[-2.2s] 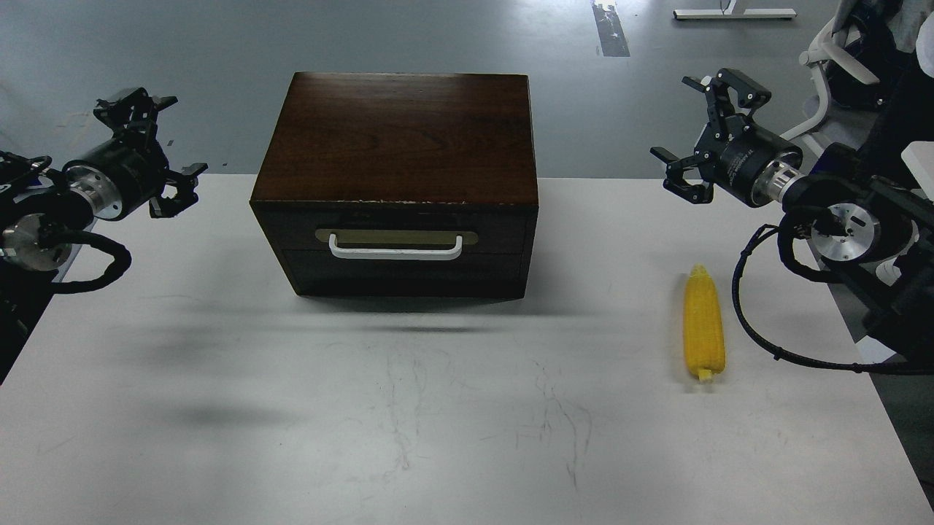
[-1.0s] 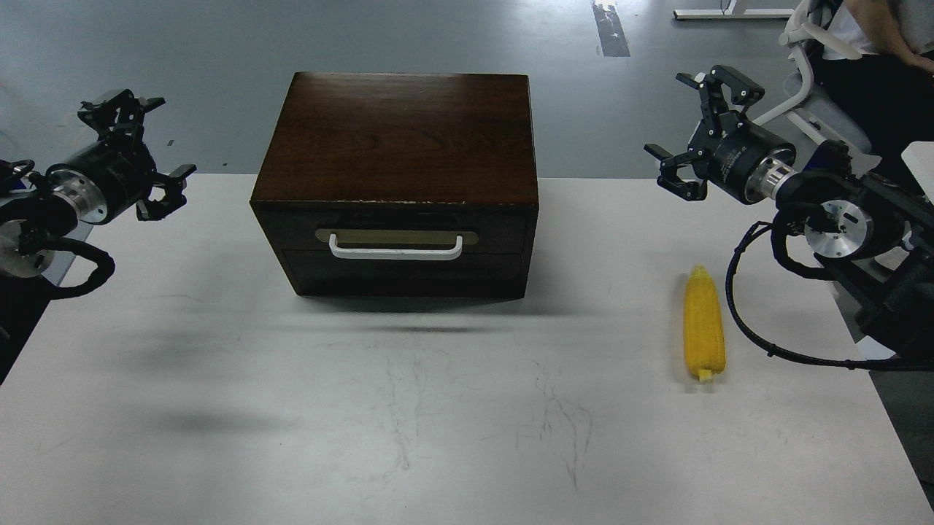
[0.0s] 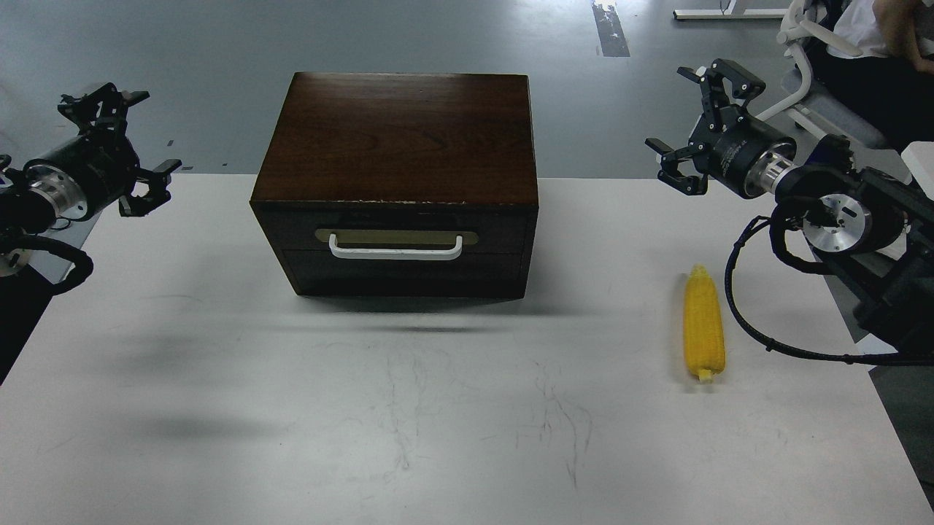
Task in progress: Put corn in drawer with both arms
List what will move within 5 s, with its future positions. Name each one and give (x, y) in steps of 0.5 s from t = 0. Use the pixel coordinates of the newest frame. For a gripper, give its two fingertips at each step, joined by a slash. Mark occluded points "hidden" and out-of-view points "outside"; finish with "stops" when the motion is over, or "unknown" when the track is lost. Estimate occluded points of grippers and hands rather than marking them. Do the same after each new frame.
robot's left gripper: (135, 84)/(170, 148) outside/(118, 18) outside (388, 143)/(351, 75) (406, 233)/(384, 160) (412, 268)/(395, 196) (409, 281)/(392, 211) (405, 282)/(386, 216) (409, 284)/(390, 220) (413, 293)/(394, 229) (412, 295)/(394, 233)
robot's right gripper: (683, 67)/(651, 133) (686, 70)/(653, 135) (690, 72)/(658, 136) (698, 71)/(665, 136) (699, 74)/(665, 138) (700, 78)/(667, 142) (703, 78)/(669, 142) (703, 78)/(669, 142) (705, 79)/(671, 142) stops

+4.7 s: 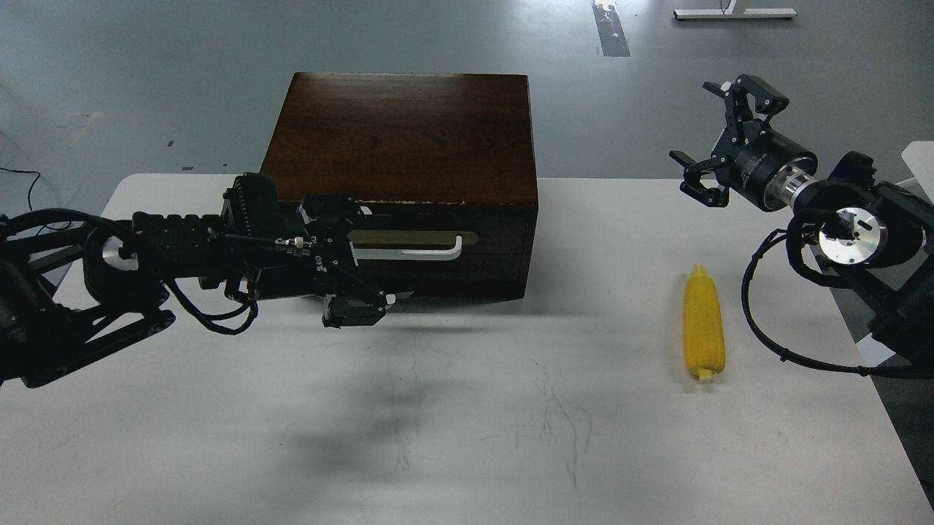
robot's left gripper: (412, 288)/(393, 225) (413, 295)/(395, 232) (413, 298)/(396, 235) (410, 300)/(393, 238) (415, 306)/(399, 244) (421, 304)/(407, 242) (417, 309)/(404, 247) (413, 314)/(403, 251) (413, 319)/(405, 256) (416, 326)/(410, 262) (416, 342)/(412, 276)

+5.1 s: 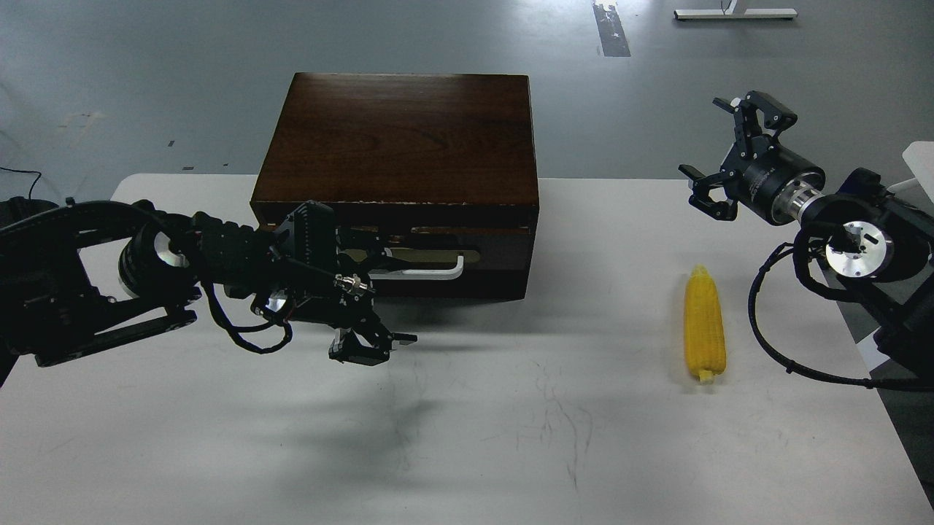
wooden drawer with white handle: (395, 238) (395, 246) (393, 252) (393, 260) (392, 266) (391, 272) (390, 278) stops
robot's left gripper: (416, 344)/(411, 279) (413, 357)/(410, 289) (407, 366)/(404, 298) (403, 379)/(402, 309) (404, 388)/(403, 317) (399, 401)/(399, 329) (399, 417)/(399, 343) (400, 424)/(402, 349) (401, 421)/(402, 346) (404, 415)/(404, 340) (407, 407)/(407, 330)

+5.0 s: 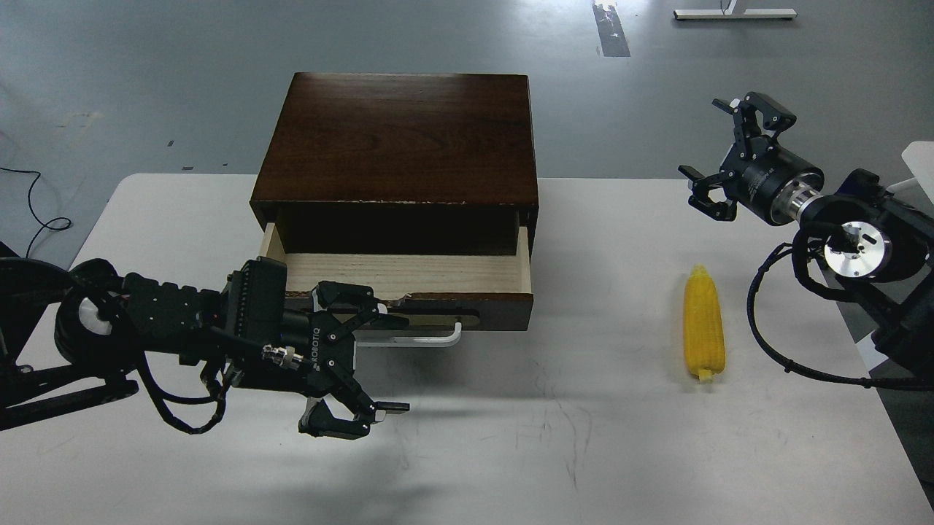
yellow corn cob: (703, 324) (703, 324) (703, 324) (703, 324) (703, 324) (703, 324) (703, 324) (686, 274) (653, 178) (620, 81) (397, 166)
robot's left gripper: (407, 407)/(407, 330) (407, 374)/(409, 282) outside (135, 36)/(153, 102) (135, 66)/(154, 129) (128, 61)/(148, 124) (127, 60)/(147, 124) (123, 57)/(143, 120) (110, 57)/(131, 121) (105, 54)/(126, 118) (98, 53)/(120, 117)
robot's right gripper: (718, 99)/(684, 160) (719, 100)/(685, 161) (717, 99)/(684, 160) (713, 90)/(702, 152) (759, 208)/(809, 226) (709, 281)/(760, 294) (685, 301)/(734, 312) (673, 308)/(695, 313) (678, 286)/(681, 287) (601, 85)/(603, 83) (403, 175)/(403, 171)

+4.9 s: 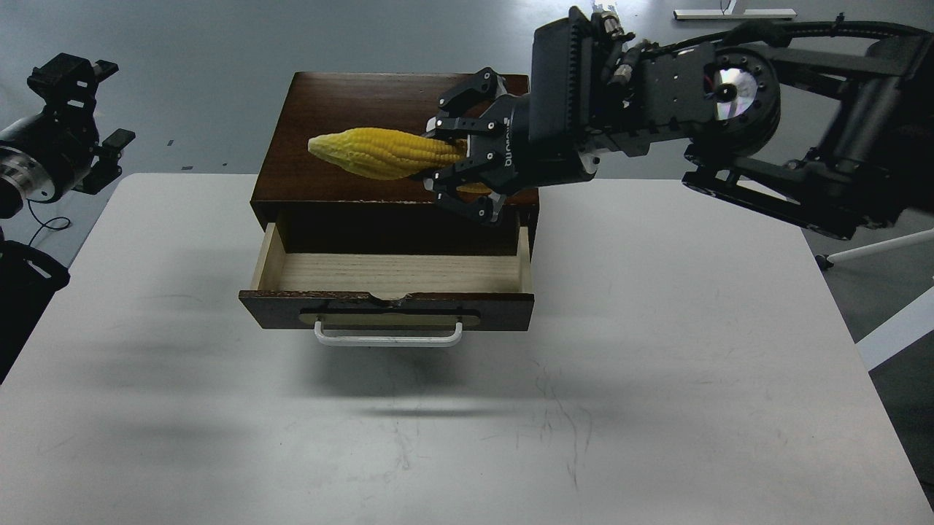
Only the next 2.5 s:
yellow corn cob: (395, 157) (404, 203) (401, 224) (399, 273) stops
robot's left gripper: (99, 52)/(121, 117) (90, 51)/(112, 116) (80, 44)/(104, 109) (77, 46)/(101, 112) (86, 48)/(111, 114) (100, 54)/(125, 119)
robot's right gripper: (419, 157)/(419, 153) (418, 218)/(418, 202) (419, 259)/(418, 188) (420, 255)/(421, 181) (455, 0)/outside (685, 59)/(673, 124)

